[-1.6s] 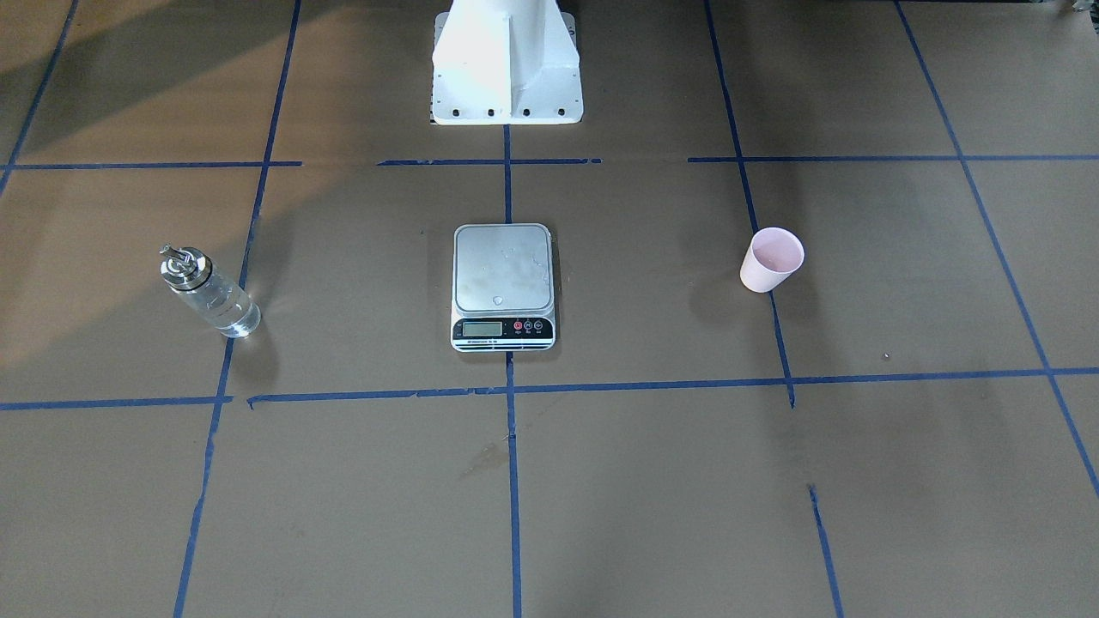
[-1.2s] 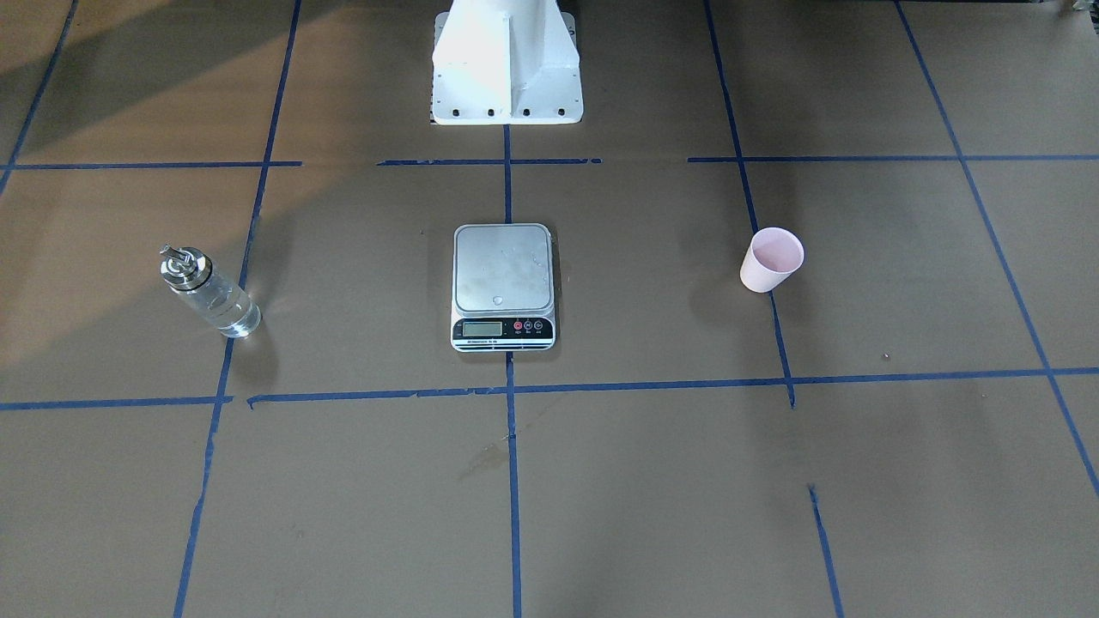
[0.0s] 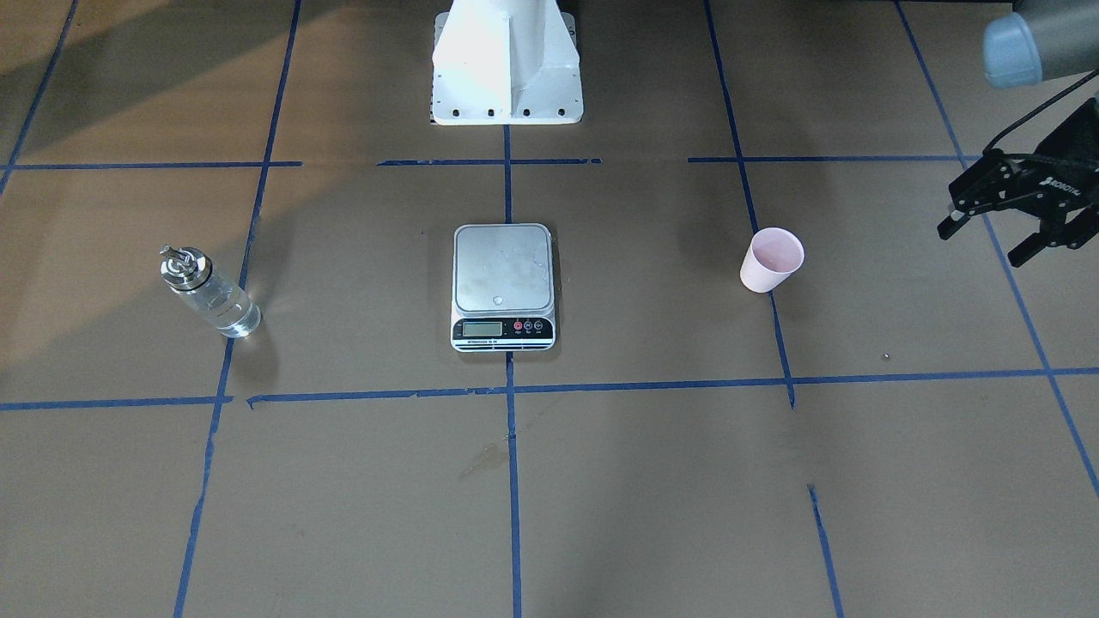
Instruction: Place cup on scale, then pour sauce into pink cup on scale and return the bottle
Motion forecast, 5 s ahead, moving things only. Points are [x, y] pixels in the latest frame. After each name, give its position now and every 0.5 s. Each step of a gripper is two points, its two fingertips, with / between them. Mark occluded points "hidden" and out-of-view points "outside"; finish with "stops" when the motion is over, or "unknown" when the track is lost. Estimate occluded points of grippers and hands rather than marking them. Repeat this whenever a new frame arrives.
pink plastic cup: [771, 259] [771, 259] [771, 259] [771, 259] [771, 259] [771, 259] [769, 257] [754, 251] [657, 250] [560, 249] [507, 251]
robot's left gripper: [1012, 260]/[945, 234] [948, 273]/[890, 256] [882, 270]/[826, 266] [845, 253]/[791, 250] [833, 249]/[780, 246] [826, 252]/[773, 249] [803, 256]/[779, 254] [785, 248]/[783, 248] [732, 229]/[730, 230] [570, 220]/[568, 221] [520, 246]/[519, 247]

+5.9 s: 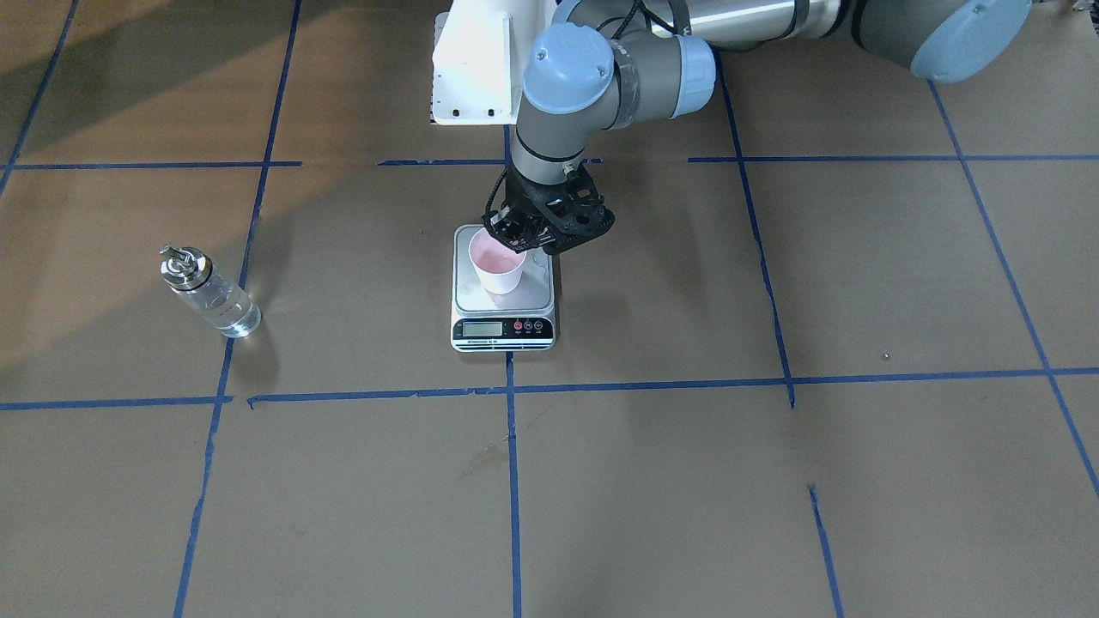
robot's left gripper: [526, 245]/[514, 249] [550, 222]/[503, 236] [569, 200]/[508, 214] [653, 209]/[586, 221] [731, 224]/[662, 235] [792, 226]/[722, 235] [931, 242]/[854, 247] [960, 244]/[881, 250] [964, 243]/[885, 249] stops
robot's right gripper: outside outside outside [25, 156]/outside [142, 157]/[73, 163] [213, 195]/[145, 198] [230, 234]/[163, 238] [252, 257]/[184, 260] [252, 270]/[184, 273] [247, 292]/[177, 293] [249, 297]/[179, 298]

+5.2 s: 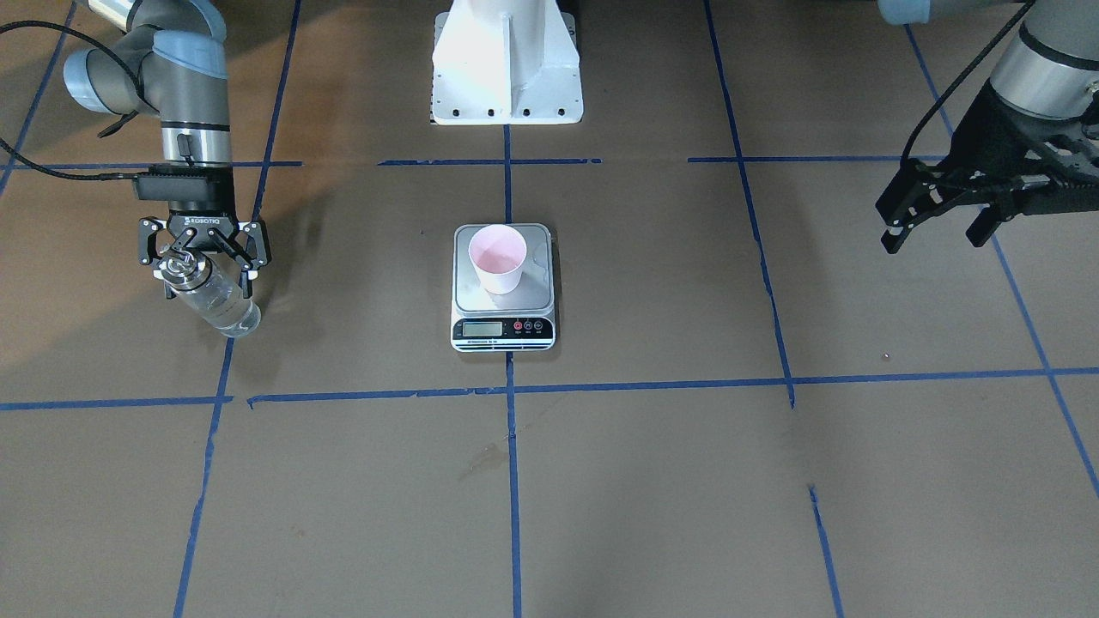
clear glass bottle with metal spout: [211, 294] [211, 298] [211, 299] [234, 287] [272, 264] [299, 248] [308, 244] [317, 241] [329, 239] [342, 238] [354, 237]
robot's left gripper: [969, 242]/[889, 247] [968, 242]/[888, 247] [966, 241]/[886, 247] [964, 240]/[885, 246] [977, 236]/[896, 241] [1058, 242]/[969, 239] outside/[1056, 233] outside outside outside outside
robot's right gripper: [248, 299]/[178, 300] [260, 314]/[191, 315] [259, 321]/[193, 322] [259, 319]/[209, 323] [291, 287]/[236, 294] [340, 272]/[283, 281] [331, 273]/[280, 277] [334, 269]/[293, 265] [361, 263]/[335, 250] [358, 267]/[348, 249] [348, 267]/[349, 248]

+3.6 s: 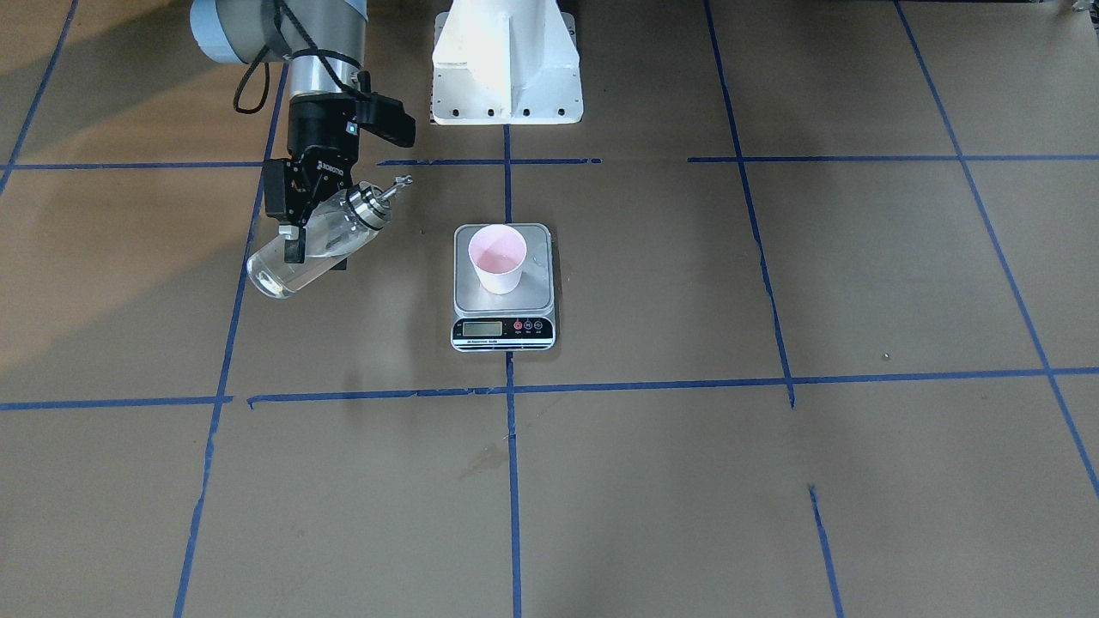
clear glass bottle with metal spout: [319, 240] [332, 239] [344, 238] [355, 237] [355, 237] [359, 239] [369, 246] [378, 253] [368, 247] [340, 229] [290, 232]
robot's right gripper: [337, 269]/[299, 263] [362, 264]/[340, 250] [356, 267]/[349, 249] [346, 267]/[349, 248] [345, 265]/[358, 247] [350, 272]/[356, 253] [369, 286]/[358, 269] [383, 286]/[359, 273] [399, 276]/[357, 271] [374, 254]/[322, 257] [309, 250]/[254, 255]

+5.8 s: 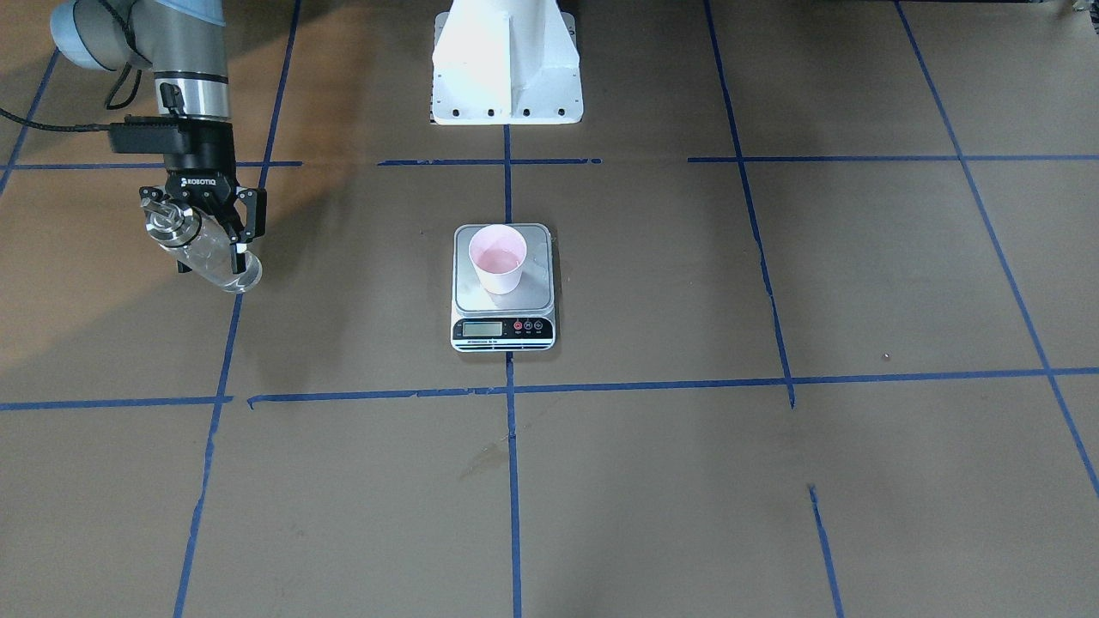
clear glass bottle with metal spout: [204, 245] [183, 269] [183, 286] [195, 293] [196, 294] [197, 296] stops
robot's right gripper: [238, 274]/[190, 273] [205, 304]/[158, 299] [217, 317]/[170, 312] [221, 323]/[174, 317] [224, 324]/[177, 319] [225, 326]/[178, 320] [226, 327]/[180, 321] [235, 323]/[176, 316] [248, 317]/[183, 310] [244, 302]/[180, 297] [236, 269]/[173, 265]

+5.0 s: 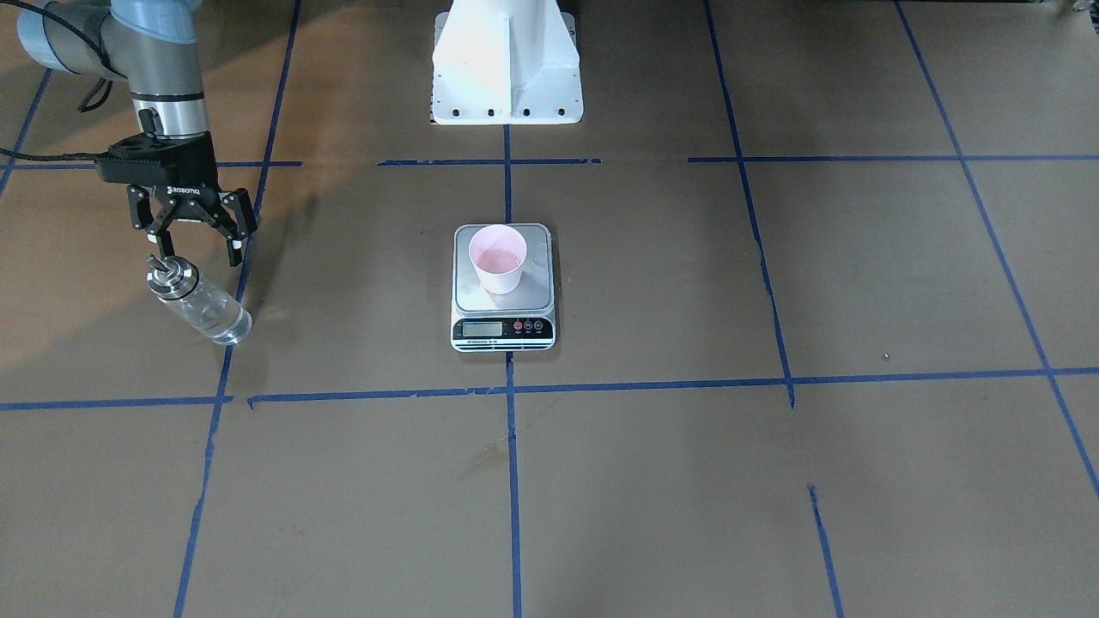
robot's right gripper: [237, 265]/[174, 261] [227, 217]/[164, 209] [167, 187]/[103, 183] [45, 177]/outside outside outside outside outside outside stops

